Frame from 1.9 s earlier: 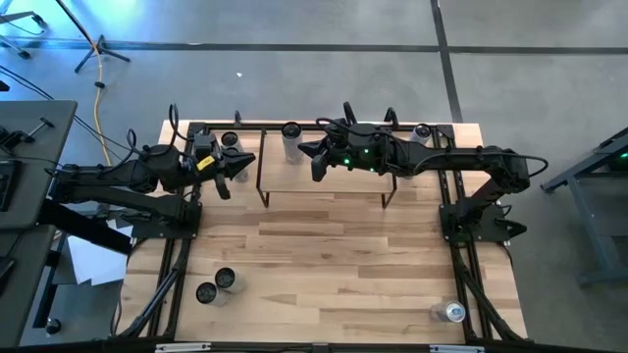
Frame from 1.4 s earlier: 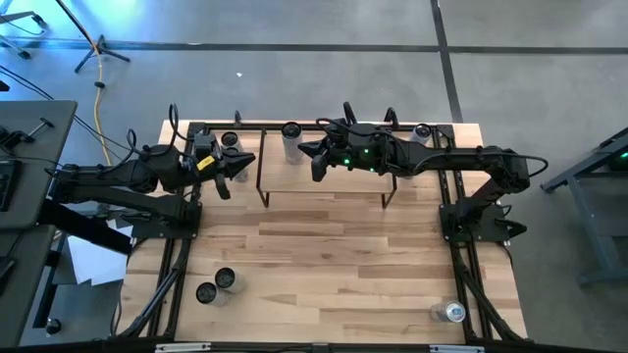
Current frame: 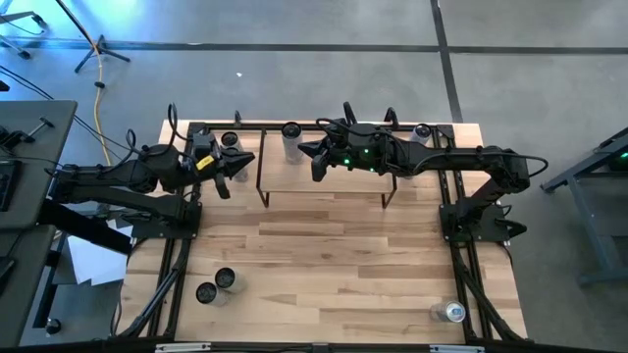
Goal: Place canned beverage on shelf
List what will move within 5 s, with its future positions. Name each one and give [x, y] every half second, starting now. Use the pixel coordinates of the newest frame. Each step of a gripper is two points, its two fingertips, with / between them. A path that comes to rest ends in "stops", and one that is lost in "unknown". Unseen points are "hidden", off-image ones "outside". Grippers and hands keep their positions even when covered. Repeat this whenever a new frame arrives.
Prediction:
robot's right gripper: [300, 146]/[300, 146] [300, 146]/[300, 146] [300, 146]/[300, 146] [300, 146]/[300, 146] [301, 140]/[301, 140] [300, 131]/[304, 126] [297, 133]/[308, 120] [299, 126]/[311, 114] [298, 126]/[310, 117] [298, 126]/[310, 118] [292, 124]/[305, 116]

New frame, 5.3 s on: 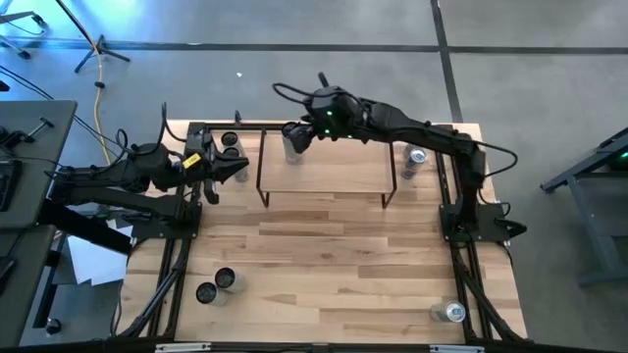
silver can with dark lid: [292, 143] [292, 143] [292, 143] [292, 143] [292, 142] hidden hidden hidden [285, 164] [281, 154] [280, 148]
robot's right gripper: [287, 130]/[301, 120] [284, 130]/[300, 121] [284, 136]/[302, 127] [282, 139]/[301, 132] [283, 138]/[302, 131] [282, 142]/[294, 132] [272, 147]/[281, 134] [286, 136]/[293, 124] [290, 163]/[288, 148] [281, 155]/[278, 140] [279, 149]/[277, 134]

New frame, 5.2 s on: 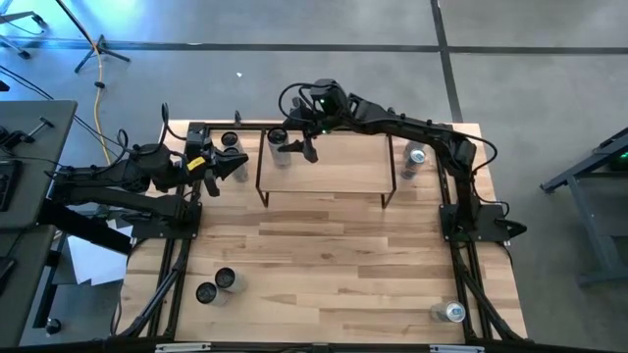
robot's right gripper: [279, 149]/[276, 132] [279, 148]/[277, 130] [279, 148]/[277, 130] [280, 145]/[278, 121] [292, 133]/[290, 109] [327, 157]/[317, 137] [308, 156]/[315, 138] [304, 173]/[312, 161] [287, 163]/[303, 141] [271, 147]/[292, 130] [276, 143]/[293, 131]

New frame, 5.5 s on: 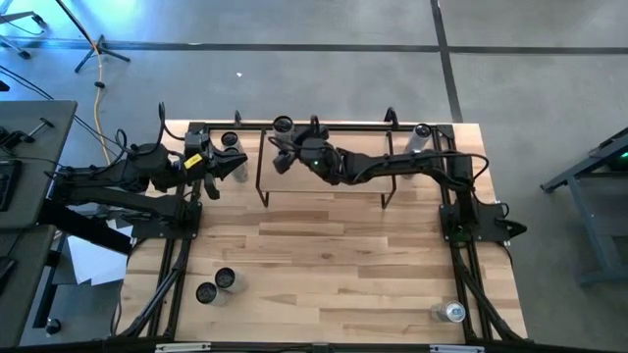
robot's left gripper: [246, 156]/[246, 156] [247, 157]/[247, 157] [247, 157]/[247, 157] [247, 156]/[247, 156] [246, 156]/[246, 156] [246, 156]/[246, 156] [246, 156]/[246, 156] [246, 156]/[246, 156] [247, 157]/[247, 157] [247, 157]/[247, 157] [248, 171]/[248, 171]
robot's right gripper: [276, 140]/[290, 130] [272, 143]/[281, 132] [272, 141]/[278, 129] [270, 143]/[275, 130] [270, 139]/[276, 124] [269, 141]/[275, 125] [268, 142]/[277, 121] [271, 145]/[280, 123] [279, 144]/[288, 121] [291, 144]/[299, 121] [303, 142]/[313, 120]

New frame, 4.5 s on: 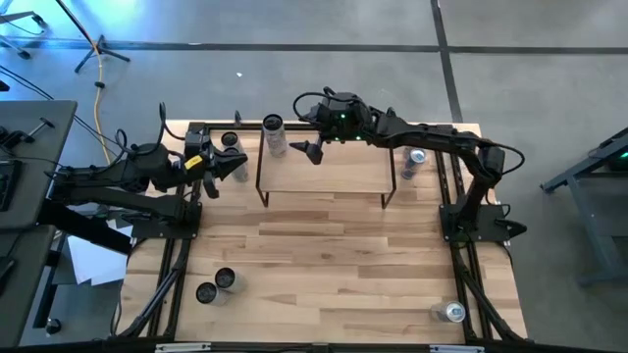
robot's left gripper: [247, 157]/[247, 157] [248, 171]/[248, 171] [245, 181]/[245, 181] [244, 179]/[244, 179] [263, 195]/[263, 195] [280, 216]/[280, 216] [261, 235]/[261, 235] [233, 309]/[229, 316] [205, 345]/outside [220, 336]/[221, 351] [240, 339]/[242, 351]
robot's right gripper: [291, 144]/[299, 121] [303, 142]/[313, 120] [326, 166]/[336, 149] [327, 200]/[334, 180] [340, 213]/[343, 189] [354, 214]/[354, 187] [354, 213]/[356, 187] [337, 201]/[349, 181] [328, 202]/[343, 185] [330, 205]/[341, 182] [337, 208]/[347, 183]

